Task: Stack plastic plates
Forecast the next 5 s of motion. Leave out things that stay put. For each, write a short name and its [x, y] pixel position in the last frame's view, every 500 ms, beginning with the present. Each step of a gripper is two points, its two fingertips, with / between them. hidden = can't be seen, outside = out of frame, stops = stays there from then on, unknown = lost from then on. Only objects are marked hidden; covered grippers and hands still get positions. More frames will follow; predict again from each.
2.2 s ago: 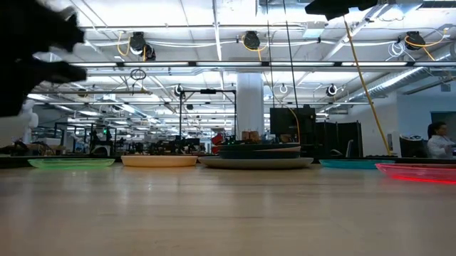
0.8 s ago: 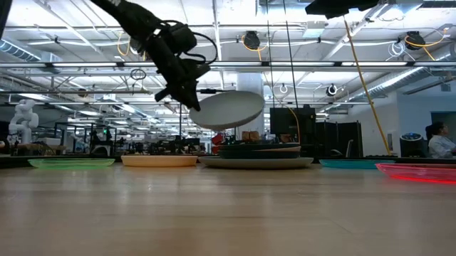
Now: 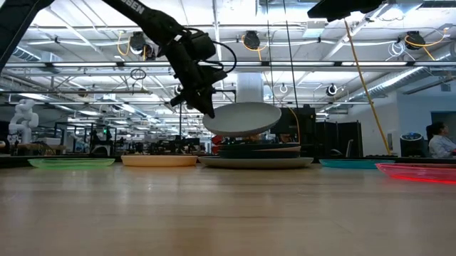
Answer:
white plate: [242, 119] [245, 117] [246, 117] [252, 128] [258, 142] stops
orange plate: [159, 161] [159, 161] [159, 161] [159, 161] [159, 161] [159, 161] [159, 161] [159, 161] [159, 161] [159, 161] [186, 134]
robot's left gripper: [212, 117]/[213, 117] [214, 116]/[216, 116] [215, 116]/[217, 115] [214, 116]/[219, 113] [218, 115]/[223, 112] [221, 91]/[224, 89] [176, 82]/[177, 80] [163, 130]/[160, 132] [160, 157]/[159, 161] [158, 161]/[157, 163] [160, 154]/[160, 154]
robot's right gripper: [315, 9]/[308, 13] [315, 9]/[308, 13] [315, 9]/[308, 13] [315, 9]/[308, 13] [315, 10]/[309, 13] [316, 13]/[311, 19] [300, 27]/[299, 33] [298, 23]/[297, 28] stops

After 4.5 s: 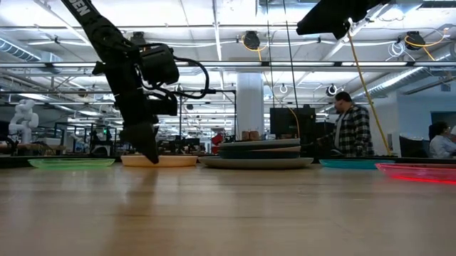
orange plate: [159, 161] [186, 134] [213, 107] [224, 108] [232, 117] [238, 123] [239, 121] [242, 133] [250, 139] [257, 141] [259, 142]
robot's left gripper: [158, 161]/[157, 163] [160, 154]/[160, 154] [210, 107]/[210, 107] [247, 94]/[247, 94] [251, 102]/[252, 102] [251, 102]/[253, 102] [255, 93]/[256, 92] [253, 94]/[256, 93] [241, 100]/[245, 99] [201, 51]/[203, 49] [160, 74]/[161, 74]
robot's right gripper: [298, 24]/[297, 29] [298, 25]/[297, 29] [298, 25]/[297, 29] [298, 23]/[297, 27] [297, 22]/[296, 26] [297, 22]/[296, 26] [297, 22]/[296, 26] [297, 22]/[296, 26] [297, 22]/[296, 26] [288, 62]/[289, 63] [259, 105]/[259, 105]

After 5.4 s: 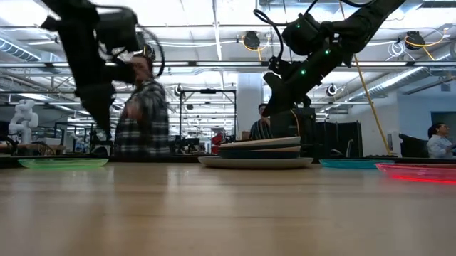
translucent green plate: [63, 164] [63, 164] [63, 164] [63, 164] [63, 164] [63, 164] [63, 164] [109, 146] [183, 105] [222, 106] [239, 120]
robot's left gripper: [108, 132]/[109, 134] [93, 141]/[98, 143] [72, 154]/[78, 157] [87, 155]/[93, 157] [87, 154]/[93, 156] [85, 158]/[93, 161] [87, 167]/[92, 169] [118, 149]/[118, 149] [190, 90]/[190, 90] [234, 89]/[234, 89] [251, 114]/[251, 114]
robot's right gripper: [263, 116]/[263, 116] [261, 115]/[261, 115] [261, 115]/[261, 115] [261, 115]/[261, 115] [261, 115]/[261, 115] [261, 115]/[261, 115] [261, 115]/[261, 115] [268, 102]/[268, 102] [286, 76]/[286, 76] [295, 65]/[295, 65] [297, 67]/[297, 67]

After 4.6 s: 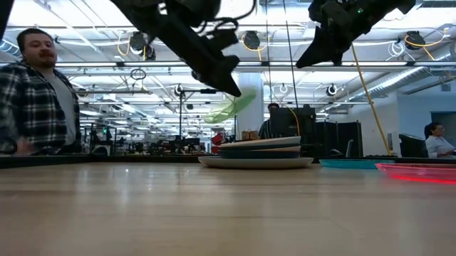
translucent green plate: [230, 106] [241, 124] [252, 142] hidden hidden hidden hidden hidden hidden hidden hidden
translucent teal plate: [357, 164] [357, 164] [357, 164] [357, 164] [357, 164] [357, 164] [357, 164] [358, 161] [326, 128] [278, 118] hidden
robot's left gripper: [240, 94]/[240, 94] [252, 117]/[252, 117] [256, 119]/[258, 119] [243, 122]/[245, 122] [199, 94]/[200, 94] [180, 86]/[181, 86] [176, 89]/[176, 89] [176, 89]/[177, 89] stops
robot's right gripper: [296, 65]/[296, 65] [297, 67]/[297, 67] [297, 67]/[297, 67] [297, 69]/[297, 69] [327, 113]/[328, 113] [343, 144]/[345, 144] [346, 168]/[349, 164] [346, 166]/[346, 165] [329, 120]/[329, 120] [261, 98]/[261, 98] [263, 123]/[265, 122]

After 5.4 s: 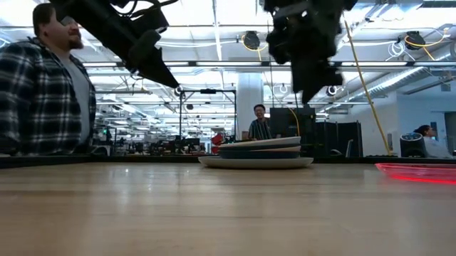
translucent pink plate: [423, 173] [423, 173] [420, 167] [386, 142] [283, 136] hidden hidden hidden hidden hidden hidden
robot's left gripper: [177, 86]/[178, 86] [177, 84]/[178, 84] [178, 82]/[179, 82] [181, 78]/[182, 78] [174, 45]/[175, 43] [119, 38]/[118, 36] [84, 25]/[81, 22] [96, 56]/[95, 55] [97, 63]/[95, 61] stops
robot's right gripper: [293, 93]/[301, 103] [389, 139]/[398, 138] [406, 181]/[409, 176] [359, 107]/[359, 107] [260, 111]/[262, 109] [277, 81]/[276, 84] [347, 43]/[339, 49] [367, 59]/[360, 65] [367, 62]/[359, 68] stops

